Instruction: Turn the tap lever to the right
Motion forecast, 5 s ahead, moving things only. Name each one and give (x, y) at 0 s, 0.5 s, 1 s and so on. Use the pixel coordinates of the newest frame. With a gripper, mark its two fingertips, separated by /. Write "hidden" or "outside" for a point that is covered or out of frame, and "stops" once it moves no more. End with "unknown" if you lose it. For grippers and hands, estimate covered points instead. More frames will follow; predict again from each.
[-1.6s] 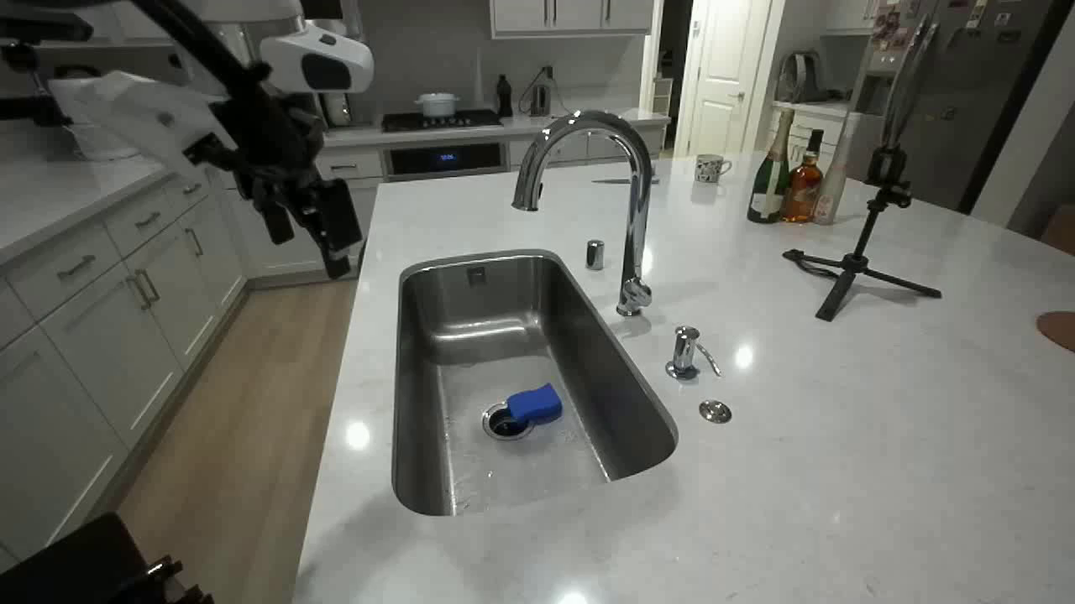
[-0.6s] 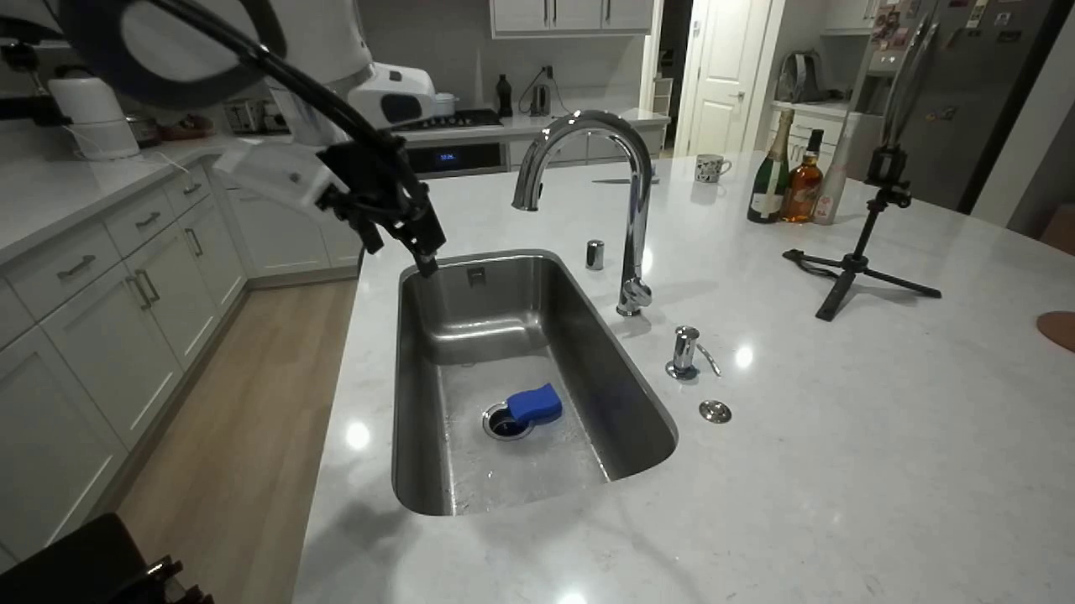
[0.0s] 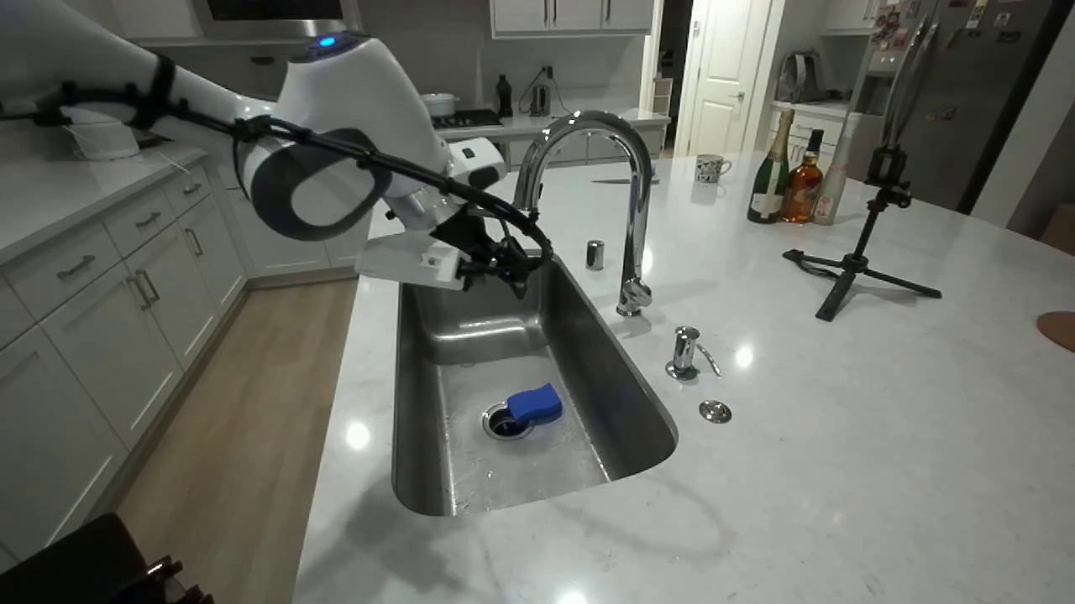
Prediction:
gripper: (521, 292)/(470, 287) (583, 280)/(532, 282) (585, 277)/(535, 280) (606, 249)/(559, 265) (636, 243)/(595, 273) (648, 257)/(610, 287) (640, 260)/(605, 291) (644, 265)/(612, 296) (640, 271)/(623, 287) (638, 273)/(637, 274) (647, 266)/(635, 280)

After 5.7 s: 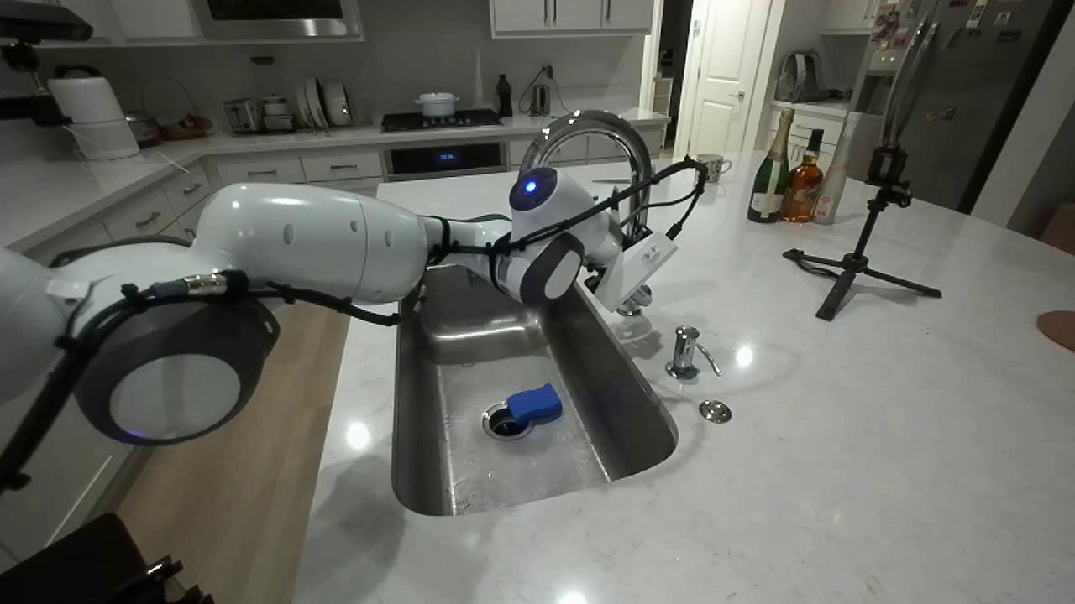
gripper: (657, 262)/(625, 295) (657, 278)/(632, 303) (647, 292)/(637, 302) (650, 286)/(630, 304) (653, 267)/(620, 299) (637, 265)/(612, 288) (634, 277)/(628, 282) (634, 280)/(634, 280) (640, 283)/(639, 283) (648, 286)/(647, 287) (662, 293)/(662, 294)

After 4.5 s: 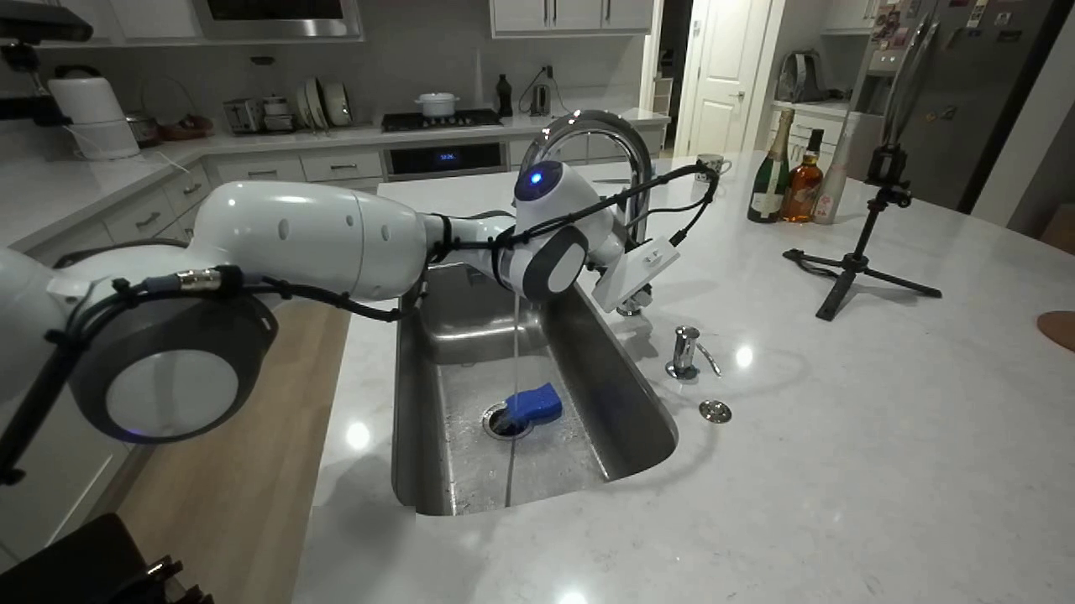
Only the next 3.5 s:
gripper: (647, 286)/(647, 286) (662, 293)/(662, 293) (669, 294)/(668, 294) (687, 246)/(687, 247) (683, 211)/(683, 211) (656, 187)/(656, 187) (646, 171)/(632, 175) (649, 174)/(629, 180)

